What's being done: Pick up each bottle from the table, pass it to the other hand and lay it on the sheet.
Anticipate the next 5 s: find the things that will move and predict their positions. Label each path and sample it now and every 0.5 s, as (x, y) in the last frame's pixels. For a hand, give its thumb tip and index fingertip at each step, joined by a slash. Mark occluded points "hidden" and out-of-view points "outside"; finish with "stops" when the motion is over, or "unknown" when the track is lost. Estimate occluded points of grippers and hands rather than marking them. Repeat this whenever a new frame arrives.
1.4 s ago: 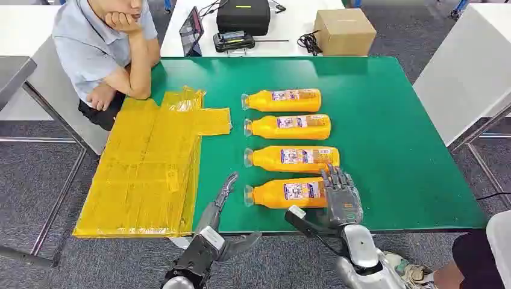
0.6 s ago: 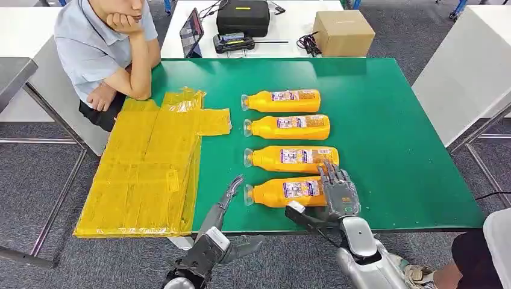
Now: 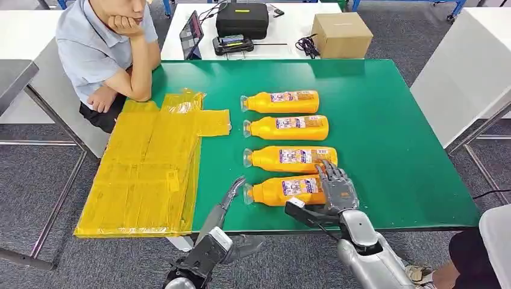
orange detergent bottle: (294, 190) (288, 192) (283, 194) (281, 195) (281, 189) (269, 188) (256, 186) (243, 183) (239, 184) (236, 184) (235, 181)
left robot hand: (264, 240)/(244, 178) (260, 229)/(236, 170) (256, 218)/(228, 161) (244, 200)/(206, 152) (228, 192)/(196, 160) (246, 224)/(242, 194) (249, 216)/(235, 189) (252, 207)/(229, 183) (250, 200)/(226, 177) (247, 193)/(224, 172) (247, 190)/(221, 168)
right robot hand: (307, 209)/(317, 165) (305, 213)/(312, 172) (304, 217)/(307, 179) (303, 220)/(303, 184) (299, 218)/(303, 184) (291, 216)/(292, 180) (279, 213)/(281, 176) (267, 210)/(269, 172) (262, 213)/(263, 174) (258, 217)/(259, 176) (256, 224)/(257, 171)

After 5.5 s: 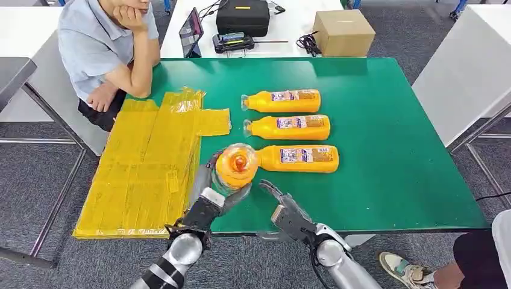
orange detergent bottle: (236, 169) (203, 170) (172, 170) (173, 160) stops
orange detergent bottle: (294, 159) (294, 159) (294, 159) (294, 159) (294, 159) (294, 159) (294, 159) (295, 160) (298, 168) (301, 176) (303, 180)
left robot hand: (250, 184)/(222, 152) (220, 183)/(204, 153) (192, 182)/(187, 155) (190, 172)/(188, 144) (190, 174)/(189, 144) (201, 178)/(203, 145) (225, 199)/(228, 155) (249, 212)/(238, 161) (254, 217)/(238, 164) (258, 221)/(237, 167) (262, 225)/(238, 169)
right robot hand: (258, 235)/(260, 182) (253, 235)/(256, 182) (249, 235)/(252, 183) (247, 233)/(250, 181) (246, 232)/(250, 181) (250, 235)/(255, 185) (262, 240)/(267, 188) (283, 223)/(293, 177) (294, 217)/(301, 172) (306, 211)/(309, 167) (313, 206)/(312, 164)
human hand on the right: (144, 12)/(137, 7) (142, 14)/(134, 9) (140, 16)/(132, 10) (140, 16)/(133, 11) (140, 16)/(133, 11) (140, 16)/(133, 11) (161, 34)/(155, 33) (245, 107)/(246, 121) (226, 80)/(229, 93) (207, 53)/(212, 66) (187, 24)/(193, 35)
second person's hand: outside outside (467, 113)/(450, 125) (465, 109)/(445, 116) (509, 97)/(496, 94) outside outside outside outside outside outside

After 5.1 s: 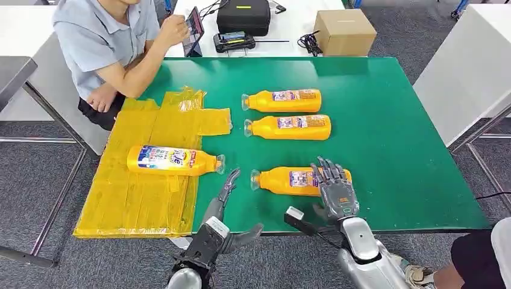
orange detergent bottle: (173, 160) (173, 160) (173, 160) (173, 160) (173, 160) (173, 160) (173, 160) (172, 135) (171, 109) (170, 93) (170, 93)
orange detergent bottle: (303, 180) (303, 180) (303, 180) (303, 180) (301, 181) (296, 181) (291, 182) (276, 179) (261, 175) (249, 174) (244, 176)
left robot hand: (262, 225)/(239, 169) (263, 228)/(241, 172) (264, 232)/(244, 175) (265, 233)/(244, 176) (263, 230)/(241, 174) (258, 219)/(233, 166) (253, 208)/(225, 159) (257, 205)/(229, 164) (260, 203)/(233, 169) (262, 199)/(233, 172) (259, 194)/(229, 170)
right robot hand: (313, 206)/(311, 164) (310, 204)/(310, 162) (310, 203)/(320, 160) (309, 201)/(320, 158) (308, 201)/(317, 161) (308, 204)/(313, 167) (307, 208)/(308, 173) (291, 209)/(294, 172) (275, 211)/(280, 171) (262, 213)/(268, 172) (255, 214)/(263, 174)
human hand on the right: (183, 18)/(188, 27) (152, 10)/(157, 19) (153, 11)/(159, 22) (154, 10)/(155, 14) (141, 17)/(134, 13) (139, 19)/(131, 14) (137, 20)/(128, 14) (146, 44)/(143, 43) (155, 68)/(158, 71) (148, 52)/(149, 53) (138, 9)/(129, 3)

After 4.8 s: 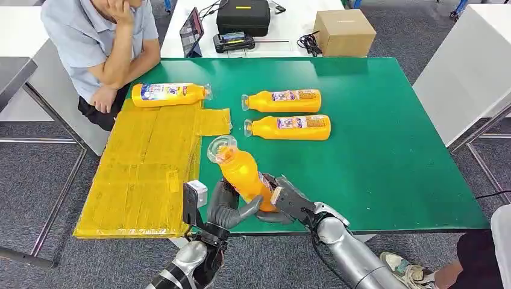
orange detergent bottle: (245, 176) (244, 176) (243, 179) (210, 163) (177, 148) (169, 163) stops
orange detergent bottle: (290, 127) (290, 127) (290, 127) (290, 127) (290, 127) (290, 127) (290, 127) (290, 127) (292, 128) (297, 144) (305, 178)
left robot hand: (261, 196)/(230, 171) (257, 190)/(228, 168) (257, 188)/(226, 166) (224, 176)/(211, 148) (190, 164)/(196, 131) (186, 175)/(190, 148) (185, 175)/(188, 146) (203, 188)/(208, 148) (210, 199)/(193, 154) (208, 204)/(167, 157) (201, 201)/(162, 160)
right robot hand: (257, 215)/(263, 174) (253, 213)/(262, 175) (252, 225)/(259, 175) (251, 222)/(254, 175) (250, 220)/(249, 176) (248, 227)/(246, 175) (247, 228)/(245, 175) (253, 235)/(255, 184) (275, 227)/(285, 178) (306, 214)/(319, 168) (329, 205)/(335, 160)
human hand on the right: (130, 7)/(121, 1) (149, 11)/(140, 6) (145, 14)/(137, 10) (139, 15)/(131, 10) (133, 16)/(125, 10) (130, 15)/(121, 10) (130, 14)/(121, 10) (130, 14)/(121, 8) (198, 71)/(190, 74) (267, 146)/(259, 155) (267, 156)/(266, 171)
second person's hand: outside outside outside outside (481, 100)/(467, 109) (471, 107)/(454, 115) outside outside outside outside outside

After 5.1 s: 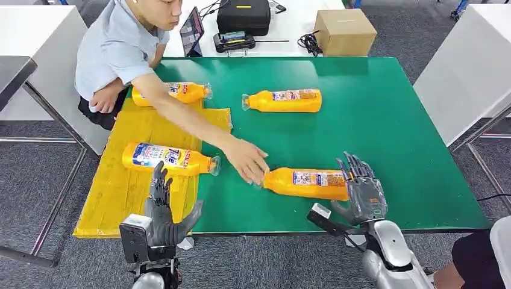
orange detergent bottle: (168, 160) (161, 152) (159, 128) (159, 118) stops
orange detergent bottle: (307, 183) (305, 182) (303, 180) (303, 174) (306, 170) (294, 168) (273, 169) (252, 173) (238, 180) (232, 179) (232, 178)
left robot hand: (200, 201)/(162, 161) (211, 204)/(175, 164) (218, 206)/(184, 163) (222, 205)/(190, 161) (225, 203)/(192, 159) (220, 198)/(187, 159) (229, 203)/(204, 167) (238, 206)/(218, 173) (241, 199)/(217, 171) (244, 194)/(218, 160) (243, 188)/(214, 163)
right robot hand: (332, 204)/(338, 159) (323, 204)/(330, 162) (318, 199)/(322, 157) (316, 193)/(319, 157) (320, 190)/(323, 157) (310, 193)/(313, 160) (289, 196)/(291, 161) (269, 202)/(270, 164) (257, 208)/(256, 168) (252, 207)/(250, 168) (252, 207)/(251, 169)
human hand on the right: (267, 155)/(267, 172) (172, 148)/(165, 164) (138, 48)/(140, 58) (123, 5)/(118, 4) (136, 7)/(129, 2) (140, 15)/(133, 11) stops

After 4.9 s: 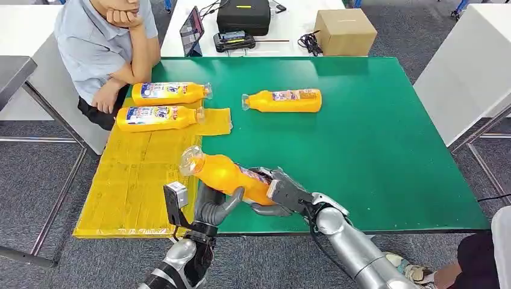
orange detergent bottle: (232, 178) (234, 176) (236, 175) (196, 156) (161, 155) (163, 155) (166, 156) (170, 151) stops
orange detergent bottle: (283, 101) (283, 101) (283, 101) (283, 101) (283, 101) (283, 101) (283, 101) (283, 101) (283, 101) (289, 103) (295, 136)
left robot hand: (242, 188)/(214, 162) (246, 188)/(212, 165) (249, 189)/(210, 168) (203, 175)/(206, 140) (179, 169)/(176, 141) (184, 171)/(184, 142) (189, 172)/(192, 143) (196, 175)/(204, 141) (213, 189)/(208, 146) (219, 200)/(188, 150) (217, 203)/(176, 151)
right robot hand: (252, 206)/(250, 168) (256, 214)/(254, 169) (260, 221)/(259, 170) (260, 223)/(261, 172) (259, 225)/(259, 176) (256, 223)/(257, 174) (253, 221)/(255, 172) (255, 224)/(257, 175) (263, 229)/(270, 181) (277, 217)/(292, 172) (293, 208)/(312, 166)
human hand on the right: (139, 15)/(132, 12) (139, 15)/(132, 12) (140, 14)/(133, 11) (140, 14)/(133, 11) (140, 14)/(133, 11) (140, 14)/(133, 11) (140, 14)/(133, 11) (141, 14)/(133, 11) (164, 8)/(168, 13) (231, 67)/(231, 79) (263, 134)/(261, 151)

